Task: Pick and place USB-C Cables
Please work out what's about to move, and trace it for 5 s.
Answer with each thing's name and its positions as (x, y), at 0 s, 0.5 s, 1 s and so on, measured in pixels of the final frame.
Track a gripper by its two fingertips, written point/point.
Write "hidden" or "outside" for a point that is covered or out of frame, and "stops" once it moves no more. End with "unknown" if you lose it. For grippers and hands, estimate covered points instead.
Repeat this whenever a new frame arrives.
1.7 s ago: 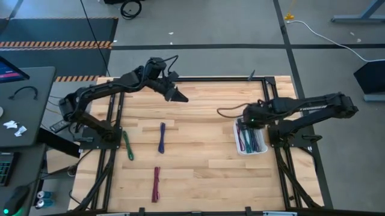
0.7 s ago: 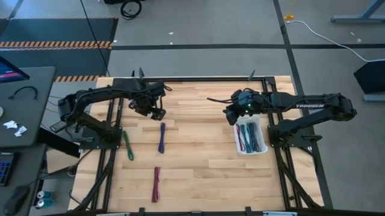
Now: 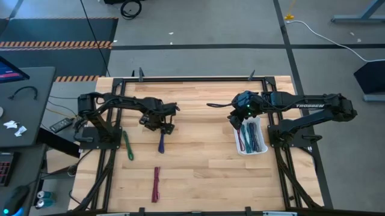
blue coiled cable: (162, 138) (170, 132) (180, 126) (193, 122) (207, 118) (224, 119) (254, 139) stops
robot's left gripper: (155, 131)/(164, 134) (167, 129)/(168, 130) (188, 114)/(188, 115) (198, 98)/(198, 99) (198, 101)/(198, 102) (194, 100)/(195, 105) (192, 101)/(194, 105) (192, 101)/(194, 105) (192, 101)/(194, 105) (191, 101)/(193, 106) (167, 101)/(169, 106)
robot's right gripper: (228, 117)/(230, 114) (228, 119)/(231, 117) (212, 127)/(213, 125) (189, 116)/(189, 111) (189, 109)/(189, 107) (224, 117)/(225, 117) (258, 140)/(259, 140) (247, 137)/(248, 137) (247, 135)/(248, 135) (247, 135)/(250, 135) (230, 112)/(233, 111)

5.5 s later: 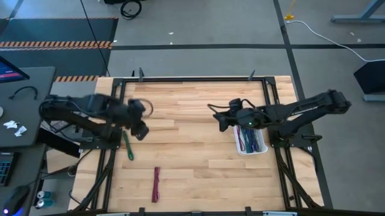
green coiled cable: (128, 146) (128, 146) (128, 146) (141, 142) (156, 136) (183, 122) (207, 125) (216, 125) (222, 125) (235, 132) (247, 138)
robot's left gripper: (144, 124)/(148, 128) (128, 158)/(136, 158) (123, 154)/(133, 153) (133, 153)/(135, 153) (158, 146)/(158, 146) (185, 132)/(186, 132) (211, 136)/(212, 137) (216, 134)/(217, 135) (208, 135)/(212, 140) (194, 137)/(200, 142) (189, 157)/(194, 161)
robot's right gripper: (214, 115)/(216, 113) (210, 131)/(211, 129) (215, 149)/(215, 145) (221, 148)/(222, 144) (239, 127)/(238, 124) (229, 131)/(228, 128) (226, 122)/(220, 116) (217, 123)/(215, 120) (222, 112)/(222, 111) (255, 120)/(255, 120) (244, 133)/(245, 133)

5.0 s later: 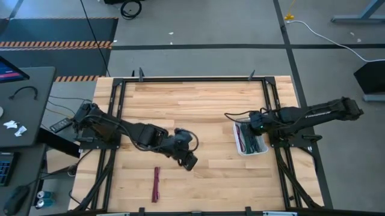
magenta coiled cable: (156, 184) (156, 184) (156, 184) (156, 182) (157, 178) (158, 178) (159, 177) (173, 172) (191, 160) (213, 142) (234, 139)
robot's left gripper: (191, 154)/(195, 159) (153, 178)/(160, 181) (143, 189)/(154, 190) (149, 173)/(156, 174) (155, 168)/(156, 168) (158, 184)/(165, 185) (156, 184)/(164, 185) (162, 180)/(163, 180) (197, 161)/(197, 162) (209, 147)/(209, 148) (203, 148)/(208, 152)
robot's right gripper: (244, 133)/(245, 133) (241, 129)/(244, 128) (238, 114)/(240, 111) (236, 118)/(236, 113) (227, 123)/(226, 119) (227, 123)/(227, 119) (227, 124)/(227, 119) (229, 135)/(228, 130) (219, 144)/(216, 138) (211, 143)/(207, 136) (221, 123)/(221, 122)

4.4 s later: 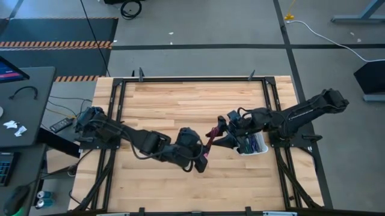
magenta coiled cable: (210, 143) (231, 140) (252, 137) (259, 136) stops
robot's left gripper: (209, 147)/(209, 148) (205, 147)/(209, 151) (201, 148)/(206, 153) (202, 147)/(207, 152) (201, 147)/(206, 151) (194, 124)/(197, 127) (194, 122)/(198, 126) (183, 124)/(186, 128) (168, 119)/(169, 122) (153, 119)/(153, 122) (154, 117)/(154, 121)
robot's right gripper: (212, 144)/(207, 136) (216, 126)/(216, 125) (257, 127)/(258, 127) (252, 129)/(253, 128) (250, 126)/(255, 124) (265, 110)/(264, 106) (255, 118)/(255, 118) (249, 121)/(249, 121) stops

